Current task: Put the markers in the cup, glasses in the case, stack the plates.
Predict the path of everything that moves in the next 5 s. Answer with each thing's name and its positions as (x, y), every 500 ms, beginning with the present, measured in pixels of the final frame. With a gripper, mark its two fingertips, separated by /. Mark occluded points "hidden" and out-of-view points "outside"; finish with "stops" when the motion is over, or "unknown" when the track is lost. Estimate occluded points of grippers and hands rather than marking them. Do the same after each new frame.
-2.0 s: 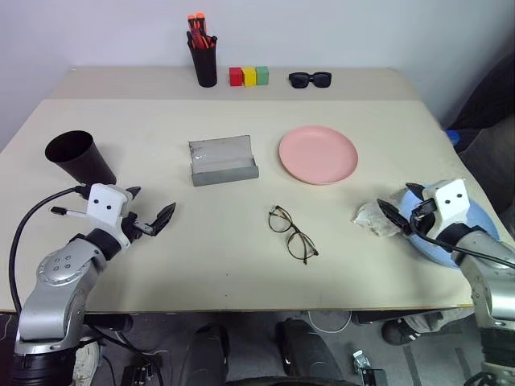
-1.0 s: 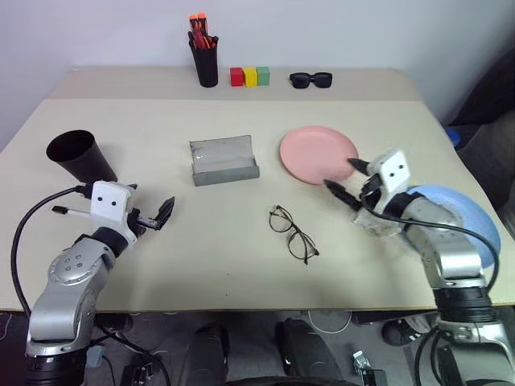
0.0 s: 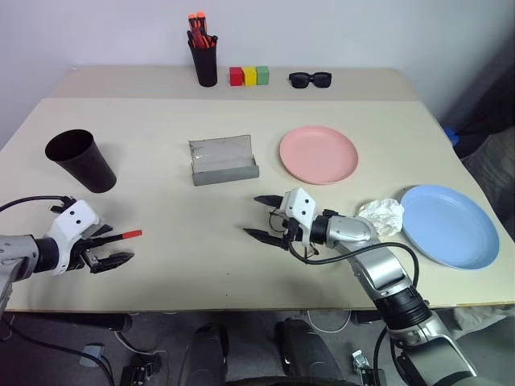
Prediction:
red-capped marker: (106, 239) (102, 261) (74, 126) (40, 88) (41, 102) (49, 113) hidden hidden (100, 153) (102, 152) (104, 150)
left gripper: (113, 228)/(134, 254) (119, 247)/(125, 253) (73, 111)/(79, 112) (27, 67)/(33, 66) (28, 84)/(35, 83) (37, 102)/(47, 99) (21, 112)/(49, 104) (32, 166)/(67, 157) (51, 209)/(82, 197) (64, 211)/(74, 207) outside
right gripper: (243, 229)/(253, 198) (240, 228)/(250, 197) (223, 184)/(242, 154) (209, 175)/(231, 149) (203, 177)/(225, 153) (203, 178)/(225, 154) (202, 181)/(224, 156) (208, 190)/(226, 162) (214, 199)/(230, 168) (216, 201)/(233, 171) (207, 190)/(227, 162)

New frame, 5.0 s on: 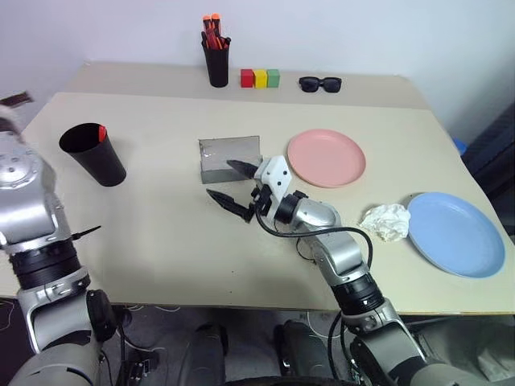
white marker with black cap: hidden (39, 79) (56, 105) hidden hidden hidden (92, 155) stops
grey glasses case: (232, 160) (229, 160) (229, 160) (230, 160) (232, 161) (232, 163) (233, 171) (236, 198) (236, 198) (232, 207) (230, 207)
left gripper: outside (31, 66)/(38, 64) (49, 93)/(57, 90) (54, 96)/(76, 92) (116, 106)/(139, 107) (177, 146)/(192, 151) (224, 184)/(232, 191) (224, 207)/(224, 220) (220, 199)/(222, 223) (219, 216)/(222, 241) (211, 210)/(217, 236)
right gripper: (206, 189)/(226, 161) (204, 177)/(226, 152) (205, 177)/(227, 153) (206, 177)/(229, 153) (243, 187)/(265, 161) (293, 197)/(315, 172) (333, 205)/(356, 180) (327, 211)/(349, 185) (309, 224)/(326, 199) (302, 235)/(319, 210) (294, 234)/(309, 214)

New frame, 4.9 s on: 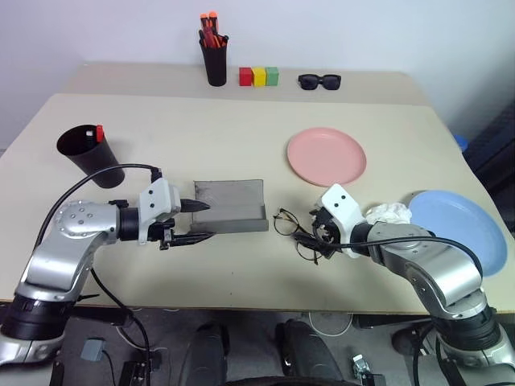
grey glasses case: (230, 207) (229, 207) (225, 208) (225, 208) (223, 209) (225, 208) (227, 208) (230, 211) (231, 222) stops
thin-framed eyeglasses: (299, 235) (300, 232) (276, 202) (237, 196) (226, 212) (224, 217) (225, 216) (229, 218) (230, 221) hidden hidden
left gripper: (211, 207)/(216, 233) (212, 222)/(221, 248) (185, 217)/(199, 237) (158, 218)/(177, 233) (152, 214)/(173, 229) (159, 192)/(175, 203) (213, 152)/(215, 155) (220, 178)/(222, 181) (220, 203)/(221, 206) (218, 201)/(220, 204) (217, 199)/(219, 202)
right gripper: (292, 236)/(310, 212) (299, 225)/(304, 222) (276, 196)/(279, 192) (240, 195)/(243, 189) (228, 209)/(231, 200) (219, 199)/(223, 175) (286, 213)/(296, 193) (299, 215)/(312, 196) (299, 206)/(314, 187) (313, 194)/(323, 181) (328, 183)/(333, 175)

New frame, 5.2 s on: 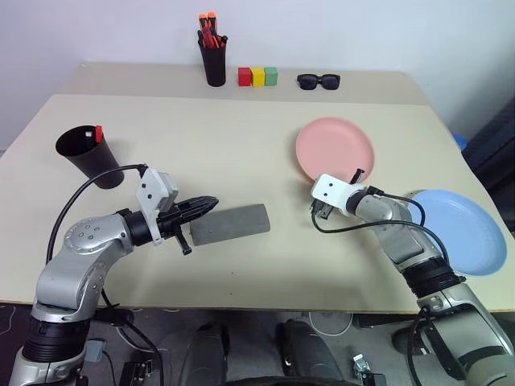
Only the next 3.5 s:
pink plate: (335, 152) (420, 171) (464, 212) (461, 226) (461, 228) (460, 229) (457, 228) (452, 225)
crumpled white tissue: (387, 221) (388, 221) (388, 220) (388, 220) (388, 218) (419, 208) (459, 208) (451, 224)
left gripper: (216, 198)/(219, 201) (246, 189)/(247, 193) (266, 192)/(267, 196) (270, 196)/(271, 200) (272, 196)/(273, 200) (274, 198)/(275, 202) (259, 192)/(260, 196) (234, 179)/(236, 183)
right gripper: (333, 179)/(336, 173) (409, 203)/(412, 198) (436, 235)/(451, 219) (405, 236)/(422, 219) (380, 227)/(388, 219) (413, 219)/(418, 215) (441, 207)/(454, 196) (417, 204)/(440, 182)

